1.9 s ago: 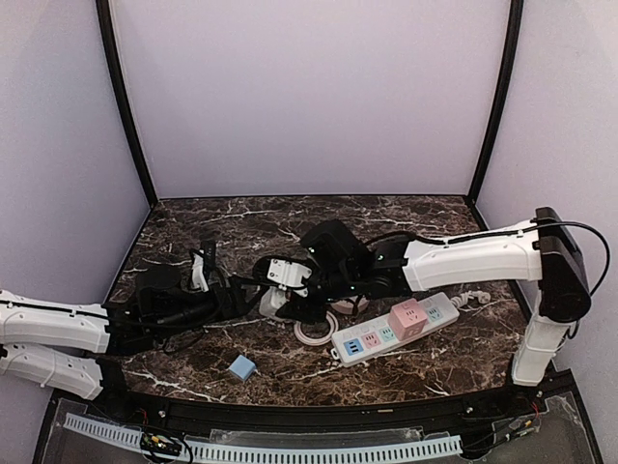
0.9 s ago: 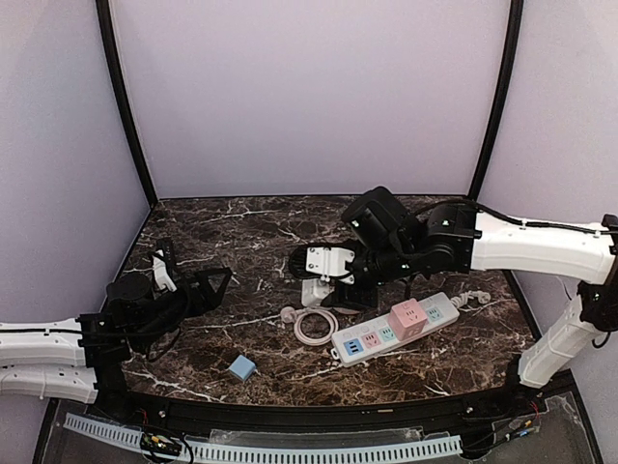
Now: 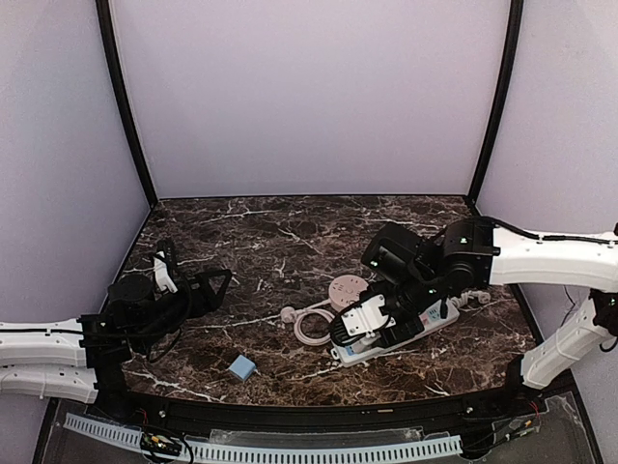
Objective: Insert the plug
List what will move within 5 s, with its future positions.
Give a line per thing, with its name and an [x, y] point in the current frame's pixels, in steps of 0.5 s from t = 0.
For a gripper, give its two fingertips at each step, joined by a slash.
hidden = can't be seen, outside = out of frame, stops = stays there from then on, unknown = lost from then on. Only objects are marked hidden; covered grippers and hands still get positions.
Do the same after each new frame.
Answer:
white cube adapter: [363, 339] [365, 323] [353, 319] [365, 325] [377, 331] stops
right gripper: [375, 345]/[354, 334] [378, 328]/[354, 317] [363, 324]/[344, 311] [363, 330]/[367, 317] [368, 337]/[387, 325] [367, 338]/[388, 326] [366, 340]/[388, 328] stops

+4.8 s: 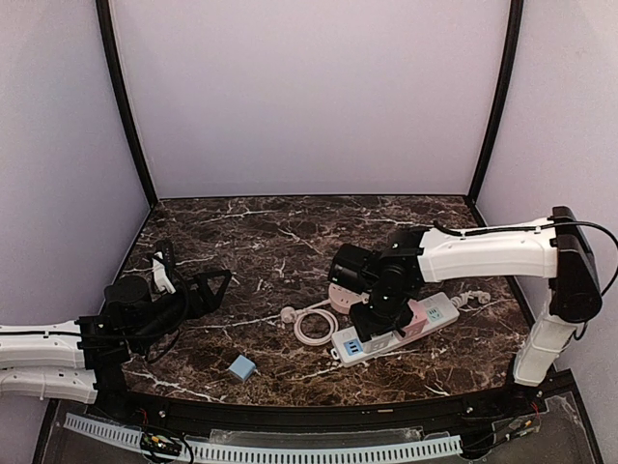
white cube adapter: [378, 334] [378, 334] [378, 334] [378, 334] [380, 334] [391, 333] [430, 321] [444, 316] [445, 315] hidden hidden
white power strip: [395, 329] [395, 329] [395, 329] [395, 329] [396, 329] [407, 327] [438, 318] [449, 312] stops
pink cube adapter: [408, 318] [408, 318] [408, 318] [408, 318] [408, 319] [418, 317] [451, 304] hidden hidden hidden hidden
left gripper: [231, 271]/[230, 277] [231, 271]/[230, 277] [231, 271]/[230, 277] [238, 280]/[236, 287] [238, 280]/[236, 288] [237, 277]/[235, 285] [235, 276]/[234, 284] [236, 279]/[235, 286] [255, 285]/[253, 292] [276, 307]/[270, 318] [265, 344]/[252, 361]
right gripper: [363, 341]/[388, 330] [362, 341]/[388, 330] [355, 337]/[397, 327] [335, 344]/[374, 327] [329, 353]/[364, 337] [339, 362]/[369, 349] [383, 360]/[413, 347] [398, 359]/[430, 346] [375, 359]/[407, 348] [352, 347]/[376, 342] [353, 340]/[369, 340]

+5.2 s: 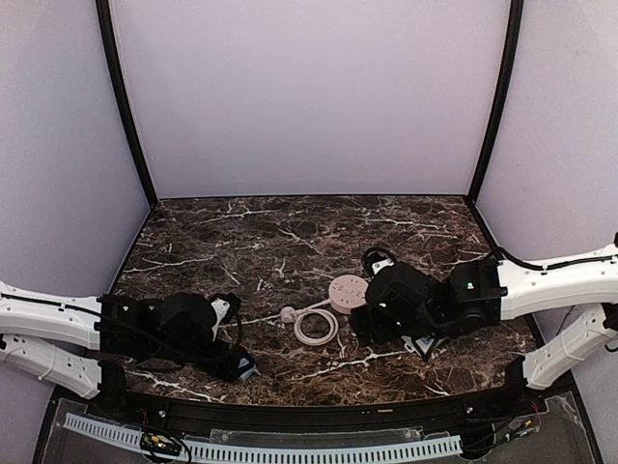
small blue plug: [242, 367] hidden hidden hidden hidden [276, 343] [295, 308] [313, 271] [315, 246] [311, 239] [307, 237]
left gripper: [253, 361]/[237, 379] [257, 368]/[238, 387] [267, 364]/[249, 383] [262, 362]/[246, 381] [266, 358]/[250, 376] [284, 343]/[269, 359] [304, 303]/[295, 318] [322, 263]/[311, 280] [324, 236]/[311, 254] [319, 230]/[306, 247] [314, 226]/[301, 242]
right gripper: [358, 340]/[372, 342] [356, 346]/[369, 353] [355, 337]/[370, 361] [359, 339]/[372, 362] [360, 336]/[374, 360] [366, 325]/[381, 351] [368, 302]/[400, 298] [352, 291]/[386, 281] [329, 272]/[363, 261] [308, 256]/[340, 247] [298, 247]/[324, 240]

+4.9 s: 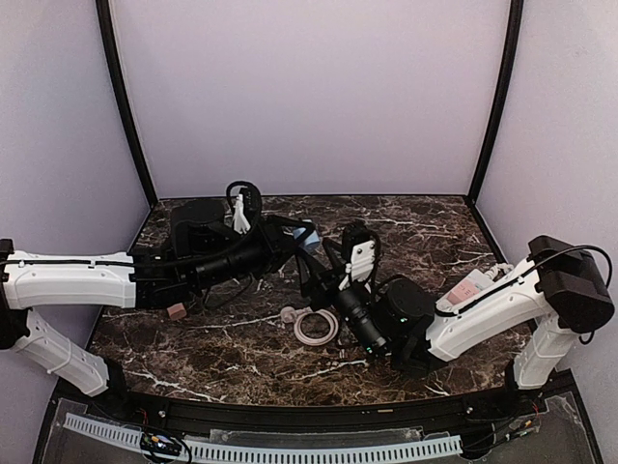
small blue plug: [307, 238] [306, 236] [305, 233] [304, 233] [301, 234] [311, 223] [332, 211] [339, 219] [340, 259] [342, 277] [346, 284]
left gripper: [314, 226]/[301, 243] [313, 225]/[300, 241] [312, 223]/[300, 239] [311, 223]/[299, 238] [314, 222]/[292, 244] [302, 222]/[292, 235] [287, 239]/[283, 247] [294, 273]/[290, 281] [293, 296]/[287, 307] [285, 300]/[279, 310] [279, 299]/[274, 309]
right gripper: [297, 248]/[325, 240] [299, 243]/[320, 241] [299, 240]/[317, 237] [299, 239]/[315, 236] [296, 240]/[312, 237] [306, 230]/[324, 226] [327, 217]/[345, 208] [335, 223]/[350, 212] [337, 260]/[351, 255] [336, 278]/[352, 274] [338, 284]/[355, 282]

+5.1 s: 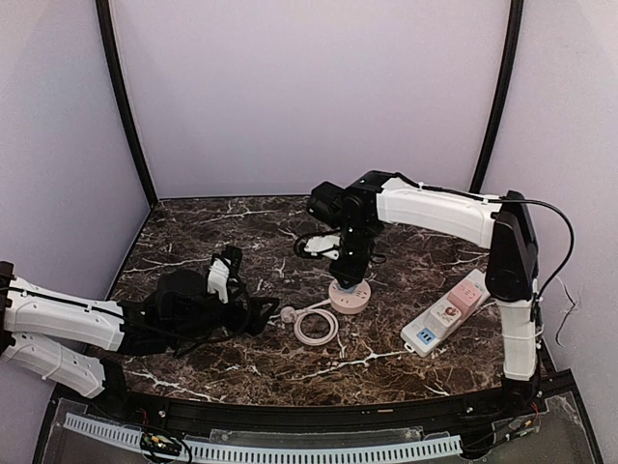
round pink socket with cord: [350, 294] [350, 294] [350, 294] [350, 294] [349, 294] [347, 293] [345, 290] [343, 288] [346, 292] [349, 319] [348, 335]
left gripper: [279, 299]/[274, 308] [273, 294]/[269, 304] [271, 291]/[268, 300] stops
right gripper: [339, 284]/[356, 282] [340, 291]/[357, 288] [340, 293]/[357, 291] [339, 294]/[357, 292] [338, 295]/[356, 292] [336, 293]/[355, 290] [334, 291]/[352, 288] [331, 293]/[349, 291] [333, 298]/[353, 297] [336, 326]/[357, 325] [337, 343]/[359, 341]

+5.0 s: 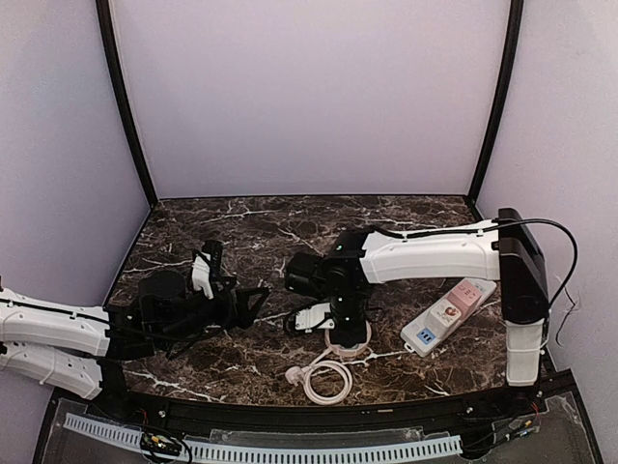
small blue plug: hidden hidden [349, 339] [349, 339] [349, 339] [349, 339] [349, 337] hidden hidden [305, 320] [305, 320]
round pink socket with cord: [348, 336] [349, 335] [348, 335] [348, 335] [348, 334] [347, 334] [346, 334] hidden hidden [291, 332] [291, 332]
left gripper: [269, 288]/[267, 297] [267, 288]/[266, 296] [264, 286]/[261, 295] [247, 287]/[243, 301] [278, 310]/[267, 324] [302, 351]/[286, 365] [314, 367]/[297, 379] [335, 374]/[318, 384] [340, 362]/[323, 376] [284, 314]/[270, 337] [222, 291]/[220, 309]
right gripper: [337, 344]/[359, 342] [330, 355]/[358, 354] [328, 335]/[359, 338] [334, 320]/[361, 334] [364, 335]/[379, 353] [373, 357]/[393, 371] [354, 339]/[371, 357] [316, 315]/[335, 327] [311, 299]/[323, 317] [323, 266]/[338, 285] [338, 281]/[354, 301]

